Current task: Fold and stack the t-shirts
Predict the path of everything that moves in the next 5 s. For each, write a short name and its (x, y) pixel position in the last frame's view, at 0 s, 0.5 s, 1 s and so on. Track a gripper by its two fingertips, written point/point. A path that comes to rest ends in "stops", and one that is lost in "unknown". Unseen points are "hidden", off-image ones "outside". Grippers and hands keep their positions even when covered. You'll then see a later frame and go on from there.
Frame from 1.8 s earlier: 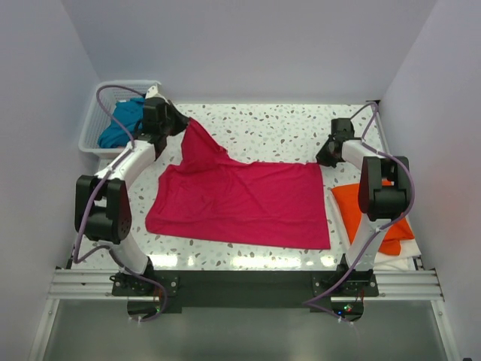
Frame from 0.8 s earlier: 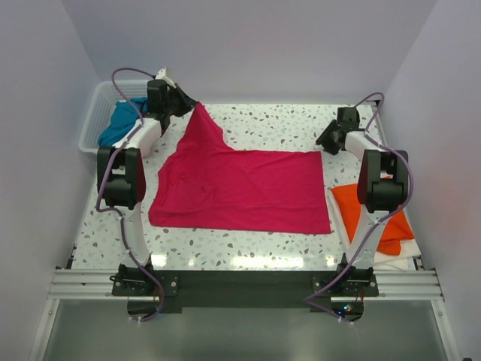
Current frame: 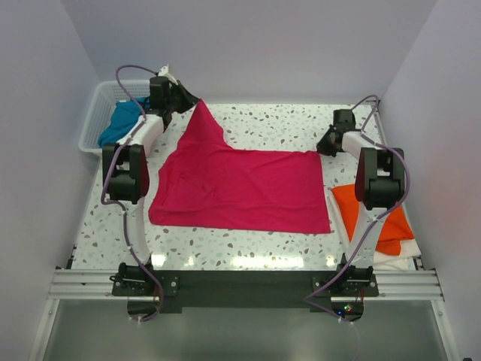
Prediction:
magenta t-shirt: (238, 182) (237, 180) (237, 182) (237, 189) (237, 195) stops
robot's left gripper: (198, 100)/(198, 100) (198, 99)/(198, 99) (193, 109)/(193, 109) (181, 139)/(181, 139) (171, 162)/(171, 162) (169, 192)/(169, 192) (167, 207)/(173, 200) (165, 191)/(172, 185) (166, 182)/(177, 174) (171, 175)/(176, 172) (171, 171)/(171, 171)
robot's right gripper: (319, 151)/(319, 151) (323, 146)/(323, 146) (325, 151)/(325, 151) (327, 171)/(327, 171) (329, 185)/(329, 185) (328, 193)/(328, 193) (324, 189)/(332, 196) (286, 177)/(296, 180) (239, 183)/(249, 181) (208, 193)/(218, 189) (199, 182)/(209, 178)

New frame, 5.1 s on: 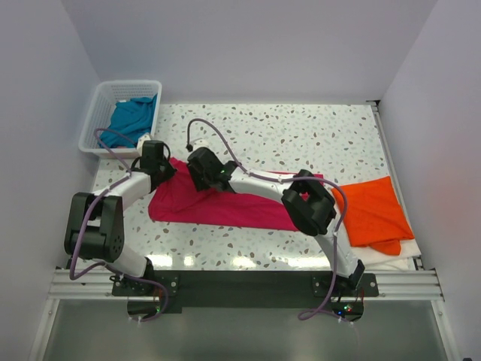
robot's left gripper: (170, 171)/(170, 171) (169, 172)/(169, 172) (168, 172)/(168, 172) (169, 172)/(169, 172) (165, 172)/(173, 167) (167, 186)/(174, 181) (181, 197)/(184, 196) (180, 202)/(181, 202) (181, 196)/(181, 196) (185, 194)/(185, 194) (190, 167)/(190, 167)
robot's right gripper: (198, 183)/(207, 178) (205, 185)/(205, 185) (212, 184)/(212, 184) (221, 201)/(221, 201) (218, 200)/(225, 197) (209, 190)/(216, 188) (214, 197)/(220, 195) (219, 205)/(225, 204) (220, 198)/(229, 195) (274, 176)/(285, 176) (286, 189)/(297, 191)

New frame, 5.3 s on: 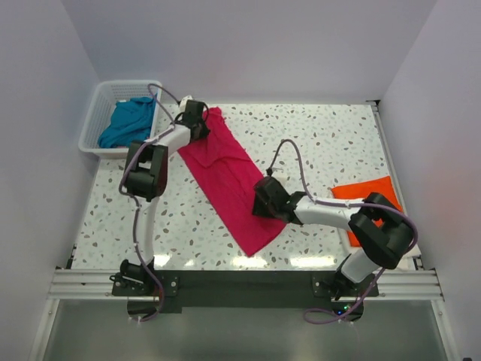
magenta t-shirt: (232, 181) (218, 169) (220, 168) (220, 168) (220, 168) (223, 170) (227, 172) (229, 173) (229, 174) stops
robot's left gripper: (203, 135)/(204, 134) (226, 116)/(237, 114) (227, 101)/(239, 98) (191, 161)/(197, 158) (175, 217)/(184, 211) (181, 225)/(190, 220) (189, 228)/(198, 225) (201, 238)/(211, 233) (205, 245)/(214, 241) (200, 247)/(211, 241) (205, 243)/(210, 241)
robot's right gripper: (253, 210)/(264, 211) (217, 205)/(231, 208) (234, 207)/(250, 210) (247, 226)/(262, 228) (237, 231)/(248, 232) (246, 234)/(246, 234) (258, 236)/(258, 236) (263, 236)/(263, 236) (263, 237)/(263, 237) stops

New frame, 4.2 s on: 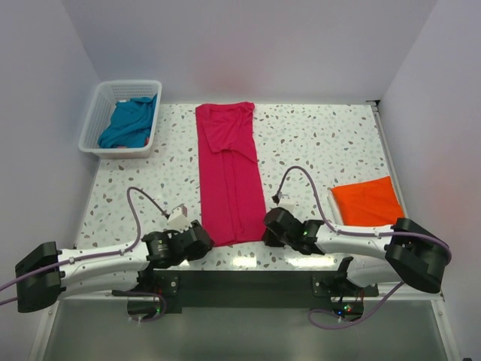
magenta t-shirt: (230, 174) (231, 176) (232, 177) (233, 182) (232, 182) (232, 172) (232, 161) (232, 158) stops
robot's left gripper: (201, 247)/(212, 242) (202, 246)/(211, 241) (210, 242)/(210, 242) (212, 251)/(212, 251) (211, 239)/(211, 239) (209, 196)/(209, 196) (210, 170)/(210, 170) (208, 160)/(208, 160) (199, 158)/(209, 152) (216, 158)/(216, 158) (224, 157)/(224, 157)
robot's right gripper: (263, 239)/(263, 239) (263, 239)/(263, 239) (264, 240)/(264, 240) (266, 249)/(266, 249) (260, 242)/(260, 242) (252, 196)/(252, 196) (251, 165)/(251, 165) (254, 157)/(254, 157) (251, 147)/(262, 149) (256, 160)/(259, 160) (248, 152)/(250, 152)

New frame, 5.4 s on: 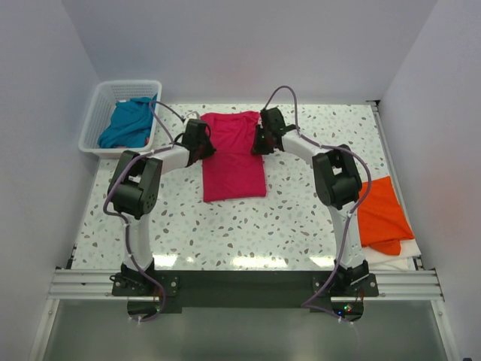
magenta t-shirt: (232, 156) (232, 156) (232, 156) (232, 156) (232, 156) (232, 156) (232, 156) (232, 157) (233, 158) (236, 163) (240, 183)
robot's left gripper: (213, 150)/(213, 150) (211, 151)/(211, 150) (197, 140)/(205, 136) (195, 182)/(205, 177) (189, 197)/(199, 191) (186, 201)/(197, 195) (190, 208)/(202, 202) (200, 200)/(210, 196) (208, 197)/(208, 196) (205, 196)/(205, 196) (209, 226)/(209, 226)
robot's right gripper: (252, 152)/(254, 152) (258, 149)/(260, 150) (264, 155)/(274, 157) (278, 185)/(290, 188) (272, 191)/(286, 195) (269, 191)/(284, 194) (264, 197)/(278, 201) (257, 188)/(268, 192) (260, 190)/(262, 191) (268, 198)/(268, 198) (275, 222)/(276, 222)

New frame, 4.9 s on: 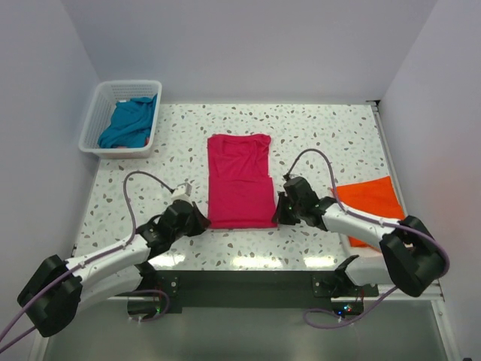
magenta t-shirt: (240, 182) (238, 190) (238, 190) (239, 191) (240, 196) (241, 191) (241, 179) (239, 164) (239, 157) stops
robot's left gripper: (208, 222)/(208, 222) (202, 234)/(210, 232) (201, 235)/(211, 232) (205, 234)/(209, 233) (207, 242)/(207, 242) (214, 222)/(214, 222) (213, 176)/(213, 176) (211, 141)/(211, 141) (198, 136)/(209, 129) (220, 134)/(223, 132) (216, 138)/(219, 137)
robot's right gripper: (273, 220)/(273, 220) (278, 231)/(289, 233) (266, 239)/(277, 241) (265, 238)/(266, 238) (271, 245)/(271, 245) (271, 224)/(271, 224) (276, 176)/(276, 176) (267, 143)/(267, 143) (267, 135)/(279, 138) (259, 144)/(269, 146) (262, 147)/(269, 149)

